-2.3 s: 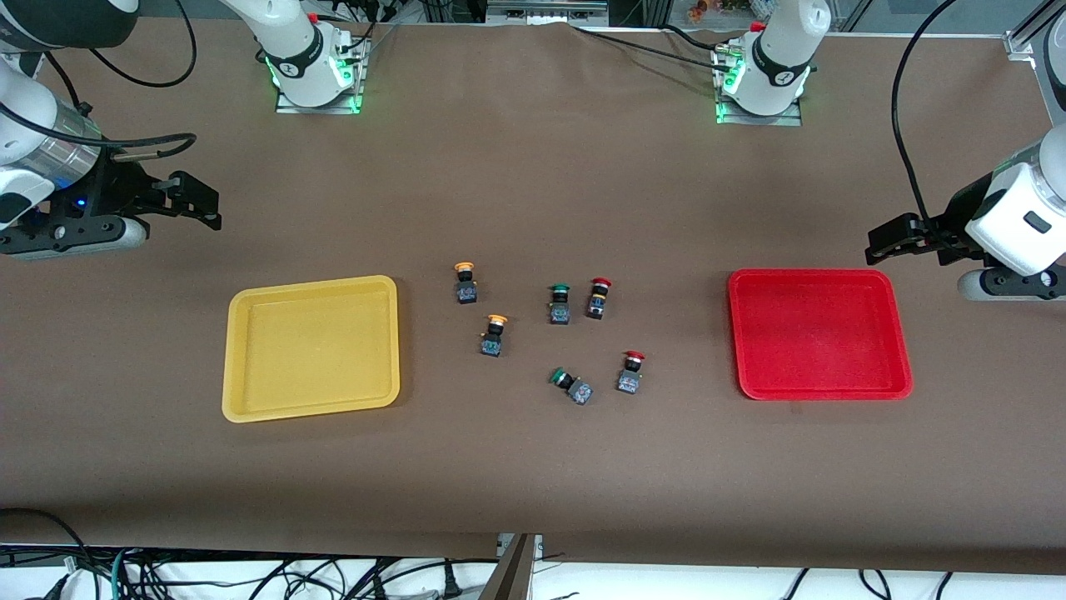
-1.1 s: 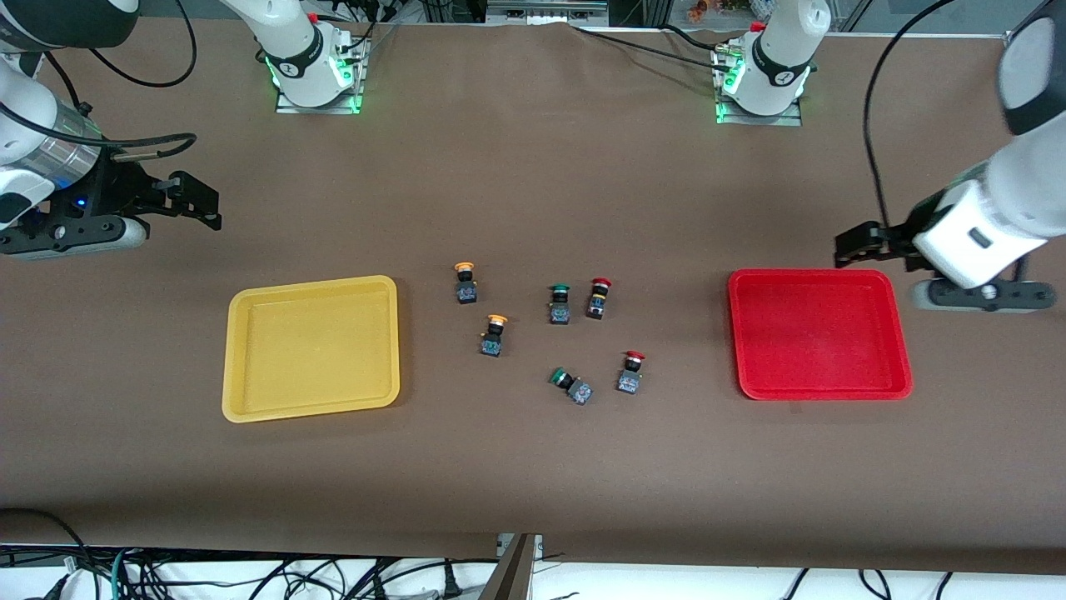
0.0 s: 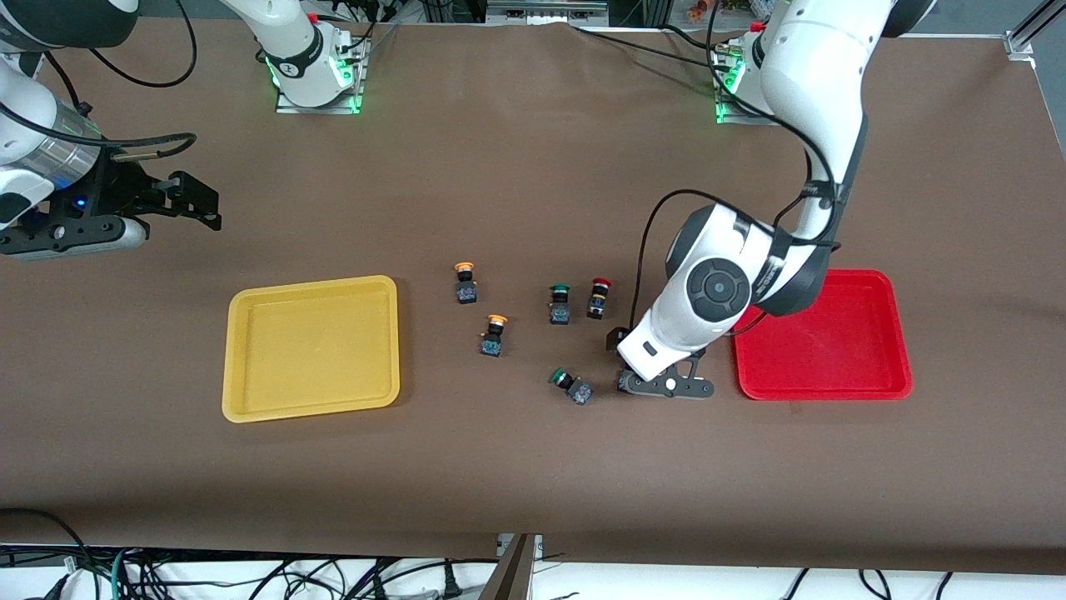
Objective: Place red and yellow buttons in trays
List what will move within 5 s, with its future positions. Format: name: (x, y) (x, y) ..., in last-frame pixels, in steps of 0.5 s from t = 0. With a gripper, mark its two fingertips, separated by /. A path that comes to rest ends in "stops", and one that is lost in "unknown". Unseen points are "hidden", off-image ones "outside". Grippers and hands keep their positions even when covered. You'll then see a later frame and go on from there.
red push button: hidden hidden hidden hidden hidden (794, 360) (864, 336) (858, 328) stops
robot's left gripper: (620, 350)/(670, 355) (609, 373)/(655, 377) (607, 376)/(652, 382) (622, 381)/(644, 384) (666, 383)/(686, 388) (791, 368)/(812, 373) (862, 336)/(879, 341) (845, 333)/(863, 340) (783, 356)/(825, 372) (674, 349)/(716, 363) (605, 322)/(647, 333)
robot's right gripper: (151, 234)/(217, 226) (151, 234)/(217, 226) (151, 234)/(217, 226) (174, 235)/(239, 224) (211, 263)/(272, 251) (278, 287)/(333, 272) (388, 294)/(438, 291) (453, 297)/(496, 299) (443, 289)/(485, 291) (448, 287)/(478, 289) (452, 289)/(473, 290)

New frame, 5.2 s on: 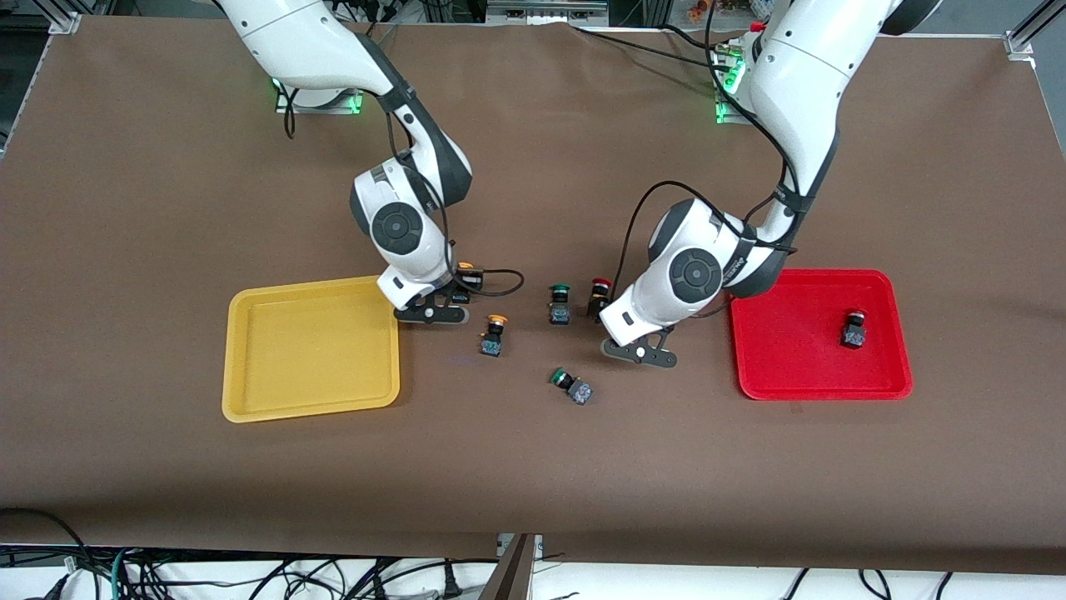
red push button: (598, 298) (598, 298) hidden hidden (761, 335) (776, 330) stops
yellow push button: (465, 282) (465, 282) (465, 282) (465, 282) (465, 282) (465, 282) (467, 282) (467, 284) (447, 294) (386, 315) (325, 334)
robot's left gripper: (597, 318)/(640, 328) (584, 311)/(626, 320) (580, 306)/(613, 312) (606, 323)/(621, 325) (724, 350)/(741, 352) (771, 340)/(786, 344) (767, 333)/(782, 337) (764, 333)/(791, 341) (778, 348)/(826, 364) (799, 352)/(853, 371) (829, 266)/(895, 273)
robot's right gripper: (444, 293)/(465, 293) (424, 295)/(447, 297) (449, 285)/(478, 289) (456, 286)/(485, 290) (450, 291)/(479, 295) (453, 286)/(483, 291) (457, 284)/(484, 288) (462, 286)/(479, 288) (438, 299)/(455, 300) (374, 324)/(393, 322) (305, 342)/(326, 336)

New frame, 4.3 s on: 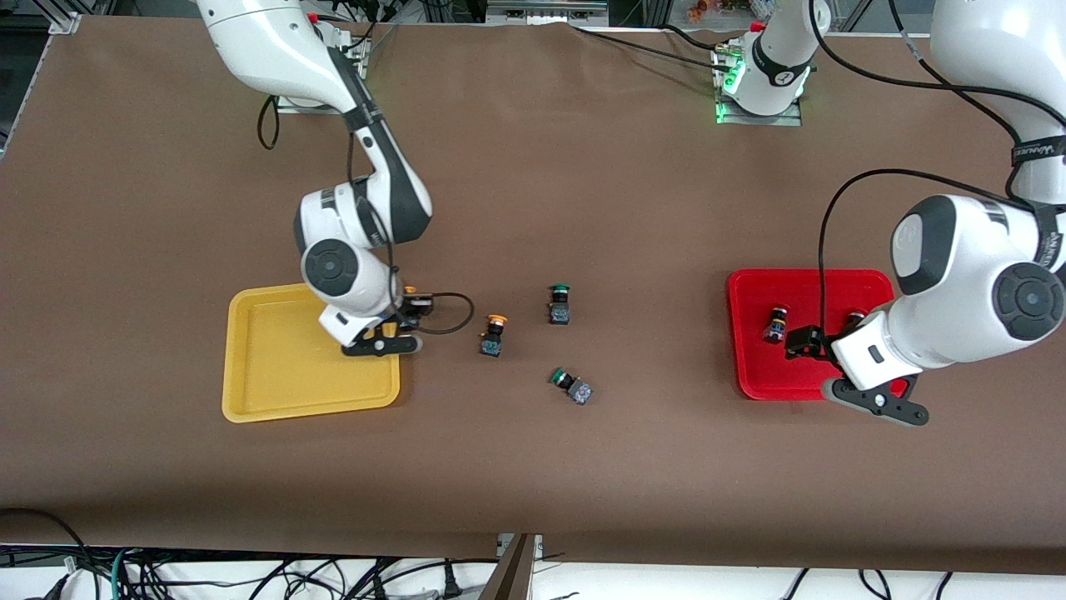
yellow push button: (411, 307) (332, 332) (322, 335) (318, 336) (315, 337) (315, 337) (315, 337) (315, 337) (315, 337) hidden hidden
yellow push button: (493, 335) (493, 335) (493, 335) (493, 335) (494, 335) (496, 336) (499, 336) (501, 337) (482, 336) (426, 332) (371, 327)
robot's left gripper: (789, 354)/(841, 372) (819, 307)/(880, 317) (874, 193)/(942, 196) (862, 197)/(926, 200) (864, 208)/(929, 209) (862, 212)/(928, 215) (860, 222)/(926, 225) (859, 225)/(925, 228) stops
robot's right gripper: (398, 315)/(417, 314) (325, 338)/(344, 334) (310, 345)/(336, 338) (395, 328)/(422, 328) (463, 330)/(489, 335) (472, 333)/(498, 339) (478, 333)/(508, 341) (492, 339)/(521, 345) (492, 341)/(511, 345) (448, 331)/(469, 333) (361, 330)/(382, 329)

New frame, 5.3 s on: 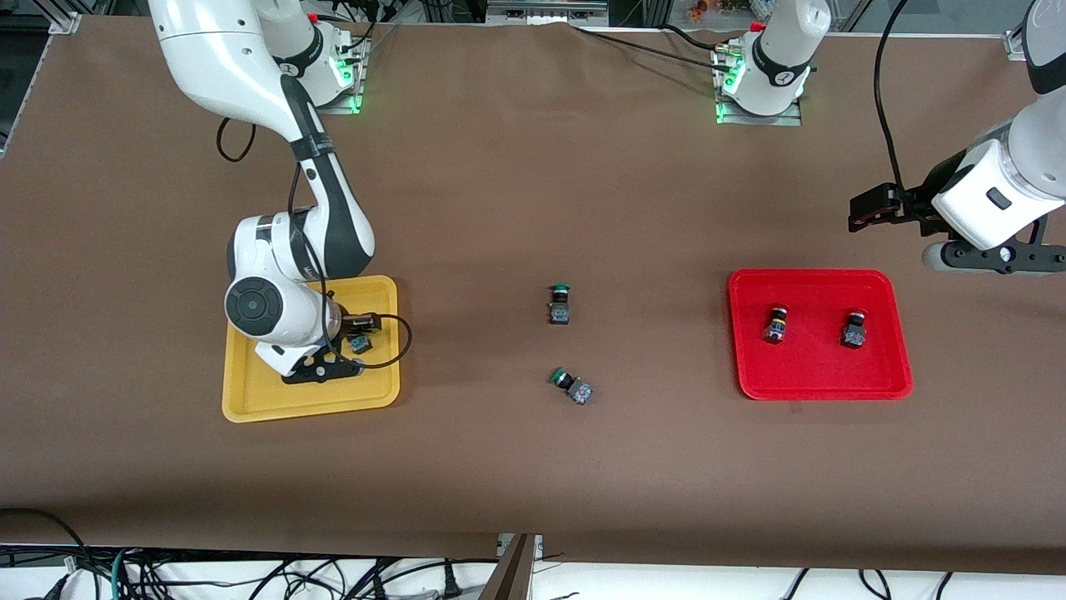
robot's right gripper: (337, 332)/(370, 328) (321, 340)/(368, 333) (311, 336)/(361, 331) (287, 299)/(340, 293) (247, 258)/(303, 251) (218, 239)/(277, 232) (201, 225)/(262, 218) (190, 228)/(252, 222) (178, 236)/(242, 230) stops

